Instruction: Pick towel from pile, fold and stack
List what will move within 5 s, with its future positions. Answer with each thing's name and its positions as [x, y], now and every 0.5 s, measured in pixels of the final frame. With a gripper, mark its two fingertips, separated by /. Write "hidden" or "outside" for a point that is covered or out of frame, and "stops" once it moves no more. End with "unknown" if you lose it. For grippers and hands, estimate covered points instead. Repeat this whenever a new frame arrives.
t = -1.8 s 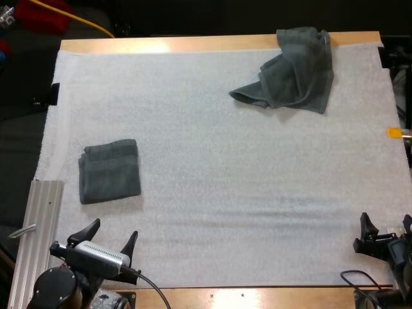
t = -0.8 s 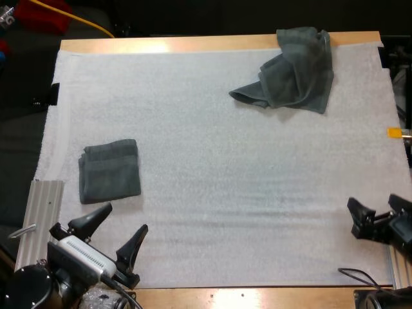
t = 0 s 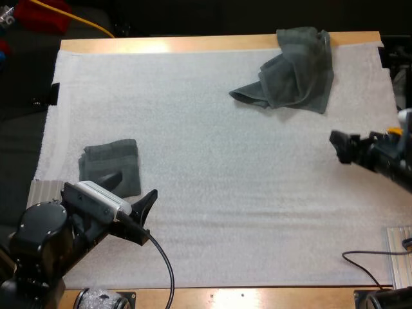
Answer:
dark gray towel: [291, 67] [291, 67] [291, 67] [291, 67] [291, 67] [291, 67] [291, 67] [291, 66] [291, 63] [289, 70] [277, 95]
robot's left gripper: [125, 177]/[156, 190] [124, 177]/[155, 190] [124, 177]/[155, 190] [124, 178]/[155, 190] [127, 179]/[157, 192] [127, 179]/[157, 192] [127, 179]/[157, 192] [127, 180]/[157, 194] [127, 180]/[157, 194] [127, 180]/[157, 194] [128, 185]/[157, 198]
robot's right gripper: [334, 136]/[374, 125] [315, 111]/[349, 108] [285, 101]/[315, 105] [278, 91]/[303, 102] [271, 91]/[290, 106] [265, 85]/[283, 102] [271, 90]/[279, 97] [275, 93]/[276, 93] [282, 73]/[283, 73] [296, 58]/[297, 58] [287, 62]/[287, 62]

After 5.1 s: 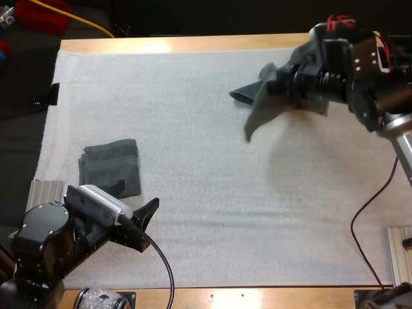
dark gray towel: [274, 100] [238, 134] [212, 161] [219, 183] [229, 195] [233, 198] stops
robot's left gripper: [128, 186]/[157, 198] [128, 191]/[157, 203] [128, 191]/[157, 203] [128, 191]/[157, 203] [128, 191]/[157, 203] [142, 206]/[168, 216] [151, 207]/[177, 219] [157, 204]/[176, 232] [179, 193]/[188, 225] [189, 189]/[197, 219] [197, 186]/[205, 215]
robot's right gripper: [281, 68]/[282, 67] [245, 100]/[246, 99] [215, 131]/[216, 130] [244, 176]/[245, 175] [280, 211]/[280, 210] [290, 220]/[291, 220] [283, 221]/[284, 220] [282, 221]/[283, 220] stops

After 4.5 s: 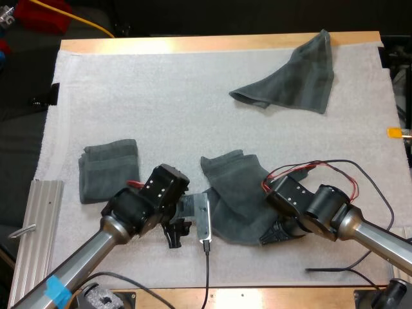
dark gray towel: [234, 200] [234, 199] [234, 199] [234, 199] [233, 197] [229, 194] [224, 205] [226, 226] [230, 252] [232, 251] [230, 236]
robot's left gripper: [189, 189]/[197, 219] [197, 186]/[205, 215] [194, 191]/[199, 208] [193, 202]/[193, 203] [189, 198]/[189, 199] [180, 183]/[181, 183] [171, 166]/[171, 166] [176, 204]/[177, 204] [182, 231]/[183, 231] [176, 232]/[176, 232] [174, 219]/[174, 219]
robot's right gripper: [281, 220]/[282, 219] [280, 219]/[281, 218] [280, 219]/[281, 218] [280, 219]/[281, 218] [279, 217]/[279, 216] [273, 188]/[273, 187] [280, 181]/[281, 180] [283, 203]/[284, 202] [270, 230]/[270, 229] [278, 221]/[279, 221] [281, 203]/[282, 202]

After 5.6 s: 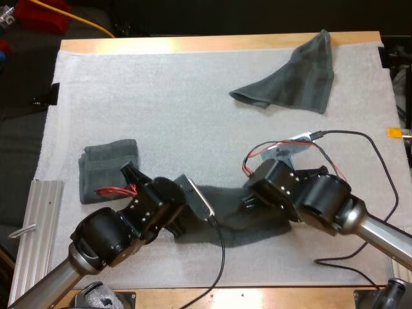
dark gray towel: [230, 212] [229, 204] [229, 197] [229, 191] stops
robot's left gripper: [170, 181]/[170, 182] [172, 163]/[172, 163] [186, 153]/[186, 153] [176, 147]/[179, 150] [165, 129]/[186, 146] [151, 129]/[174, 145] [135, 141]/[163, 153] [129, 170]/[159, 179] [130, 197]/[160, 205] [130, 216]/[159, 224] [126, 227]/[155, 235]
robot's right gripper: [274, 171]/[275, 171] [274, 156]/[274, 156] [275, 142]/[276, 142] [267, 139]/[268, 139] [251, 135]/[268, 128] [252, 127]/[278, 113] [268, 135]/[296, 120] [281, 154]/[311, 137] [300, 174]/[333, 159] [328, 196]/[365, 182] [331, 225]/[366, 214]

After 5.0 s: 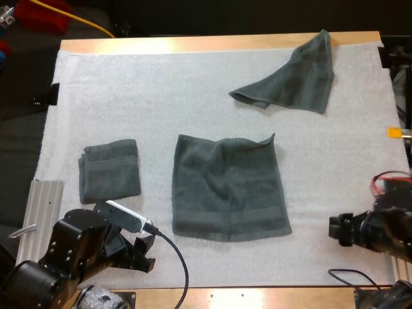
robot's left gripper: [126, 227]/[155, 235] [128, 233]/[156, 241] [128, 236]/[156, 244] [129, 237]/[157, 245] [130, 237]/[158, 245] [130, 237]/[158, 245] [130, 237]/[158, 245] [130, 237]/[158, 245] [132, 238]/[160, 246] [159, 236]/[182, 241] [170, 231]/[194, 232]
robot's right gripper: [331, 223]/[366, 212] [318, 232]/[349, 224] [296, 233]/[322, 230] [288, 230]/[311, 234] [280, 228]/[302, 232] [272, 221]/[291, 227] [272, 221]/[289, 226] [283, 224]/[290, 226] [287, 225]/[289, 225] [287, 228]/[289, 228] [286, 230]/[288, 230]

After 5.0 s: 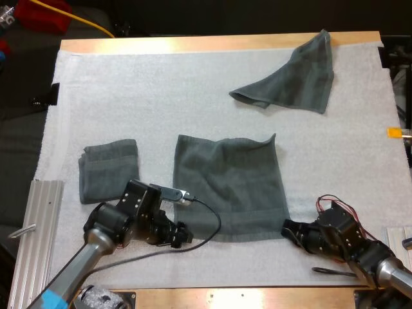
dark gray towel: [230, 189] [230, 189] [230, 190] [230, 190] [230, 190] [229, 191] [229, 193] [232, 209] [232, 210] [231, 202] [231, 194]
robot's left gripper: [171, 231]/[195, 232] [177, 226]/[201, 227] [182, 225]/[204, 226] [184, 236]/[200, 237] [184, 236]/[193, 237] [187, 234]/[188, 234] [190, 230]/[191, 231] [198, 257]/[199, 257] [197, 259]/[198, 259] [201, 231]/[201, 231] [193, 210]/[193, 210]
robot's right gripper: [286, 230]/[288, 230] [286, 230]/[287, 230] [286, 231]/[287, 231] [286, 231]/[287, 231] [286, 231]/[287, 231] [284, 232]/[285, 232] [287, 222]/[289, 222] [288, 242]/[290, 241] [280, 231]/[282, 230] [275, 200]/[276, 201] [273, 182]/[274, 182]

